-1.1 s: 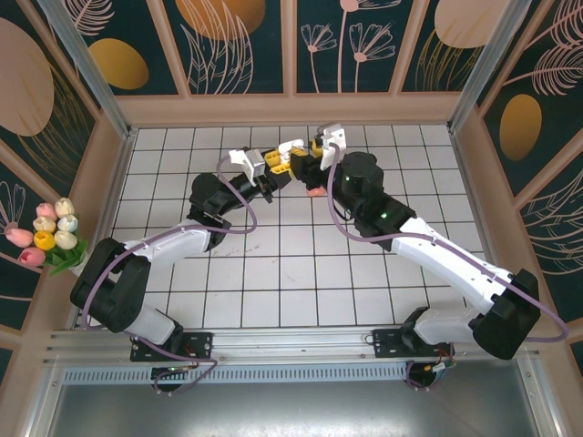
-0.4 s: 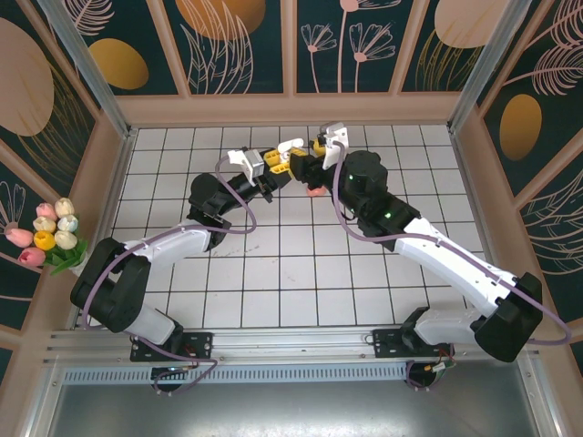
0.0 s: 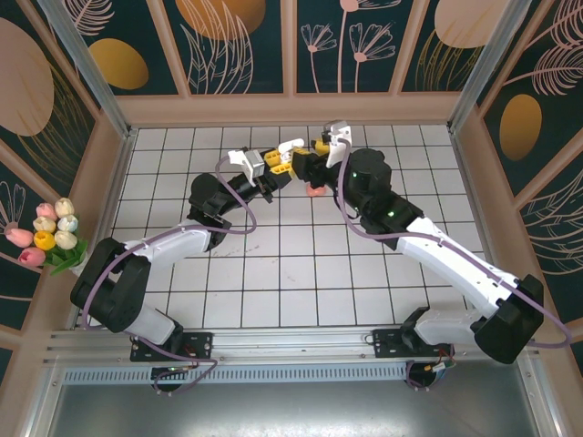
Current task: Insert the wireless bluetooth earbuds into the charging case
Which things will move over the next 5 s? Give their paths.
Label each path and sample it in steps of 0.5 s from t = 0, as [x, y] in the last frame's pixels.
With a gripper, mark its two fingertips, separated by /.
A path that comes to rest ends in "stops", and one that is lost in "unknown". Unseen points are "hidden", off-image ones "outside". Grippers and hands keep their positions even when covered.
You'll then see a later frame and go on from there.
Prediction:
white earbud charging case: [290, 151] [290, 151] [290, 151] [293, 157] [297, 163] [302, 169] [301, 174] [296, 191] [289, 205] stops
robot's left gripper: [292, 155]/[296, 161] [292, 155]/[296, 161] [292, 154]/[296, 161] [292, 155]/[296, 162] [297, 163]/[300, 170] [300, 167]/[303, 173] [301, 166]/[305, 172] [292, 194]/[297, 196] [285, 207]/[294, 208] [242, 186]/[267, 185] [171, 198]/[205, 197]
robot's right gripper: [295, 149]/[313, 143] [296, 148]/[312, 143] [290, 144]/[305, 138] [310, 127]/[325, 126] [305, 93]/[320, 95] [299, 148]/[311, 148] [331, 151]/[347, 154] [347, 194]/[362, 200] [351, 191]/[365, 199] [369, 176]/[399, 192] [410, 199]/[442, 213]

